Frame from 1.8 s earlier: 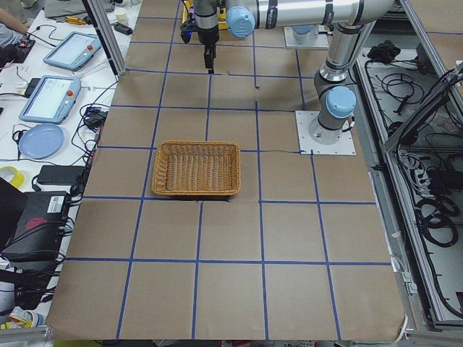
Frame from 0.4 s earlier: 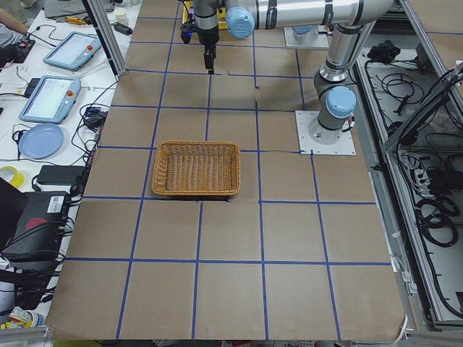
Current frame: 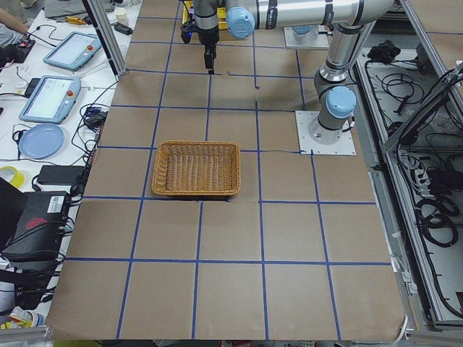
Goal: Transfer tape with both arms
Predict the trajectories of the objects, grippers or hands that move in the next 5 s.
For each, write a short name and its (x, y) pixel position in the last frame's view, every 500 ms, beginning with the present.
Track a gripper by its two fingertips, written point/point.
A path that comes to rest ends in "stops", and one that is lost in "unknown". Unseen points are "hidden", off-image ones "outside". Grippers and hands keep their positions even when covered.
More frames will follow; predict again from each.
yellow tape roll: hidden hidden hidden hidden (231, 64) (233, 72) (236, 80) stops
left gripper: (211, 74)/(208, 68) (211, 74)/(208, 68) (210, 74)/(208, 68) (209, 75)/(207, 69) (209, 76)/(206, 70) (209, 77)/(207, 71) (209, 77)/(207, 72) (210, 77)/(208, 72) (220, 80)/(217, 74) (229, 83)/(227, 77) (238, 86)/(236, 80)
right gripper: outside outside outside outside (231, 70)/(231, 67) (233, 76)/(233, 72) (236, 83)/(235, 78) (232, 79)/(232, 73) outside outside outside

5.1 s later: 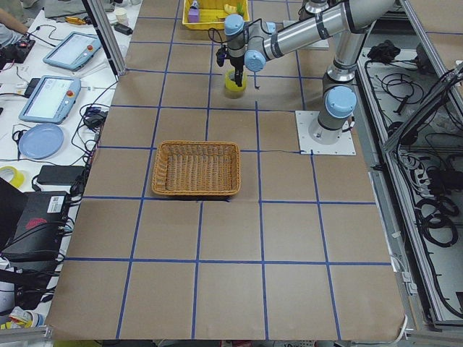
yellow tape roll: (235, 81) (234, 82) (234, 83) (232, 88) (225, 108) (218, 128) (212, 148) (209, 164) (207, 165) stops
left gripper: (239, 86)/(237, 80) (237, 88)/(235, 83) (234, 91)/(233, 86) (230, 97)/(229, 93) (221, 118)/(221, 113) (213, 139)/(213, 134) (206, 159)/(207, 154) (201, 175)/(204, 169) (199, 176)/(202, 170) (196, 177)/(200, 170) (200, 154)/(203, 148)

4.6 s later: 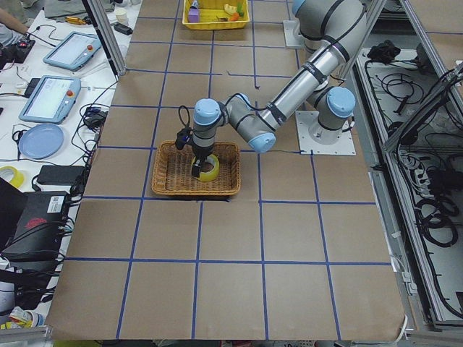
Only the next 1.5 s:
left gripper: (195, 177)/(200, 171) (202, 145)/(205, 139) (209, 113)/(210, 107) (216, 81)/(214, 75)

